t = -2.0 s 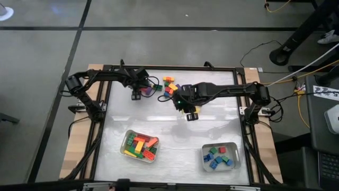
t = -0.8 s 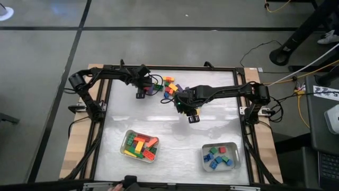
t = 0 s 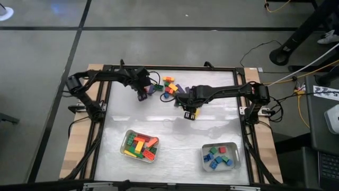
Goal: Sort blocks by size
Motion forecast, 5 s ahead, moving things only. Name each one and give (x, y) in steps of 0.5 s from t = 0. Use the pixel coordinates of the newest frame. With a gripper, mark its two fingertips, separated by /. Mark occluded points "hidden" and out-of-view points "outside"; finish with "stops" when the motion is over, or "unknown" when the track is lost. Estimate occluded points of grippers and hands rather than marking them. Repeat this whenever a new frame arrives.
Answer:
long red block: (145, 90) (143, 109) (141, 119) (138, 130) (137, 138) (138, 141) stops
long orange block: hidden hidden hidden hidden (193, 109) (193, 109) (193, 109) (193, 108) (169, 119) (151, 134) (147, 143)
robot's left gripper: (144, 89)/(145, 92) (143, 109)/(143, 112) (139, 127)/(138, 130) (135, 135)/(133, 139) (136, 134)/(135, 138) (139, 133)/(139, 138) (139, 133)/(139, 138) (138, 136)/(137, 142) (138, 136)/(137, 143) (140, 118)/(140, 125) (141, 115)/(140, 122)
robot's right gripper: (190, 107)/(191, 102) (196, 109)/(198, 104) (195, 106)/(199, 103) (192, 104)/(197, 102) (192, 104)/(197, 103) (193, 106)/(198, 105) (193, 108)/(197, 106) (191, 108)/(193, 107) (169, 115)/(170, 114) (147, 137)/(148, 135) (146, 143)/(146, 139)

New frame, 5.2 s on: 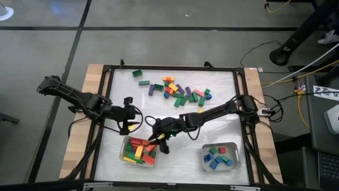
long purple block: (151, 90) (151, 90) hidden hidden hidden hidden (150, 120) (138, 142) (135, 152) stops
dark green studded brick: (158, 88) (158, 88) (158, 88) (158, 88) (160, 89) (166, 92) stops
robot's left gripper: (141, 115)/(140, 122) (146, 97)/(149, 103) (148, 91)/(153, 95) (149, 91)/(154, 94) (150, 92)/(153, 94) (152, 96)/(154, 98) (145, 120)/(145, 122) (131, 140)/(131, 145) (127, 142)/(127, 148) stops
robot's right gripper: (149, 143)/(149, 138) (165, 125)/(166, 121) (186, 117)/(187, 112) (203, 105)/(204, 101) (211, 102)/(212, 98) (206, 111)/(208, 107) (199, 114)/(202, 111) (197, 119)/(201, 115) (199, 116)/(204, 113) (198, 116)/(203, 114) (199, 117)/(202, 115)

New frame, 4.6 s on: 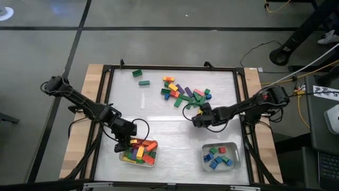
long yellow block: (200, 114) (199, 114) (177, 125) (162, 127) (149, 143) (141, 148) (139, 146) stops
long green block: (144, 83) (144, 83) (144, 83) (144, 83) (144, 83) hidden (144, 83) (144, 82) (146, 84) (147, 94) (144, 113)
robot's left gripper: (129, 143)/(129, 149) (130, 143)/(129, 149) (136, 141)/(135, 147) (145, 122)/(145, 128) (143, 99)/(146, 104) (143, 83)/(145, 88) (141, 80)/(143, 85) (141, 83)/(142, 87) (141, 85)/(142, 87) (148, 93)/(148, 95) (148, 113)/(148, 115)
robot's right gripper: (198, 116)/(203, 114) (199, 117)/(201, 116) (177, 129)/(178, 127) (162, 131)/(162, 128) (150, 147)/(149, 143) (147, 147)/(146, 139) (157, 142)/(155, 134) (169, 128)/(169, 120) (193, 109)/(195, 102) (210, 104)/(212, 97) (211, 100)/(212, 93)

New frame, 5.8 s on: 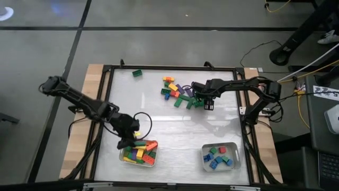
long green block: (139, 143) (138, 149) (138, 148) (139, 148) (137, 149) stops
robot's left gripper: (135, 143)/(135, 146) (133, 148)/(133, 151) (134, 147)/(135, 150) (136, 144)/(136, 150) (153, 127)/(153, 133) (165, 103)/(167, 109) (169, 98)/(172, 102) (165, 95)/(169, 99) (165, 94)/(169, 98) (166, 96)/(170, 99) (167, 96)/(169, 97)
robot's right gripper: (208, 100)/(209, 93) (209, 104)/(210, 98) (208, 103)/(209, 100) (209, 106)/(209, 104) (208, 111)/(209, 108) (214, 143)/(214, 139) (221, 156)/(220, 150) (218, 154)/(218, 147) (218, 153)/(217, 146) (218, 153)/(217, 146) (214, 148)/(213, 142)

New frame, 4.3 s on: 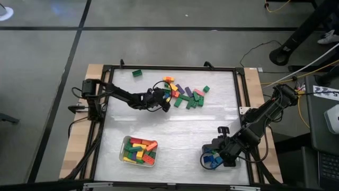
small blue studded brick: (167, 97) (168, 95) (168, 97) (174, 109) (179, 122) (180, 128) (180, 128) (180, 128) (179, 130) (179, 133) (178, 134)
robot's left gripper: (165, 96)/(169, 99) (167, 94)/(171, 97) (172, 102)/(173, 104) (183, 118)/(183, 119) (184, 128)/(183, 130) (184, 131)/(183, 133) (184, 131)/(183, 133) (183, 131)/(183, 133) (183, 134)/(182, 136) stops
robot's right gripper: (218, 153)/(217, 146) (217, 152)/(216, 146) (207, 137)/(207, 131) (195, 130)/(195, 124) (185, 133)/(183, 128) (184, 134)/(182, 128) (183, 134)/(182, 128) (183, 133)/(182, 127) (183, 135)/(182, 129) (182, 135)/(180, 129) (181, 138)/(180, 132)

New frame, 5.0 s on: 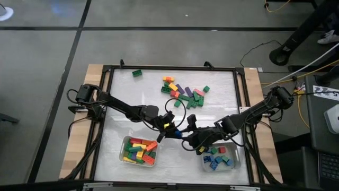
small blue studded brick: (178, 134) (179, 133) (180, 133) (179, 133) (179, 132) (177, 131) (174, 130) (163, 125) (162, 127) (169, 128) (169, 129)
robot's left gripper: (182, 134)/(181, 136) (182, 134)/(181, 136) (183, 133)/(182, 136) (184, 134)/(183, 137) (184, 131)/(183, 135) (181, 132)/(181, 135) (180, 130)/(180, 133) (166, 124)/(165, 127) (166, 127)/(165, 130) (170, 127)/(170, 130) (170, 127)/(170, 130)
robot's right gripper: (181, 138)/(180, 132) (182, 138)/(181, 132) (183, 137)/(183, 130) (184, 136)/(184, 130) (183, 138)/(184, 131) (179, 139)/(180, 133) (179, 137)/(179, 131) (178, 136)/(179, 131) (175, 135)/(176, 130) stops

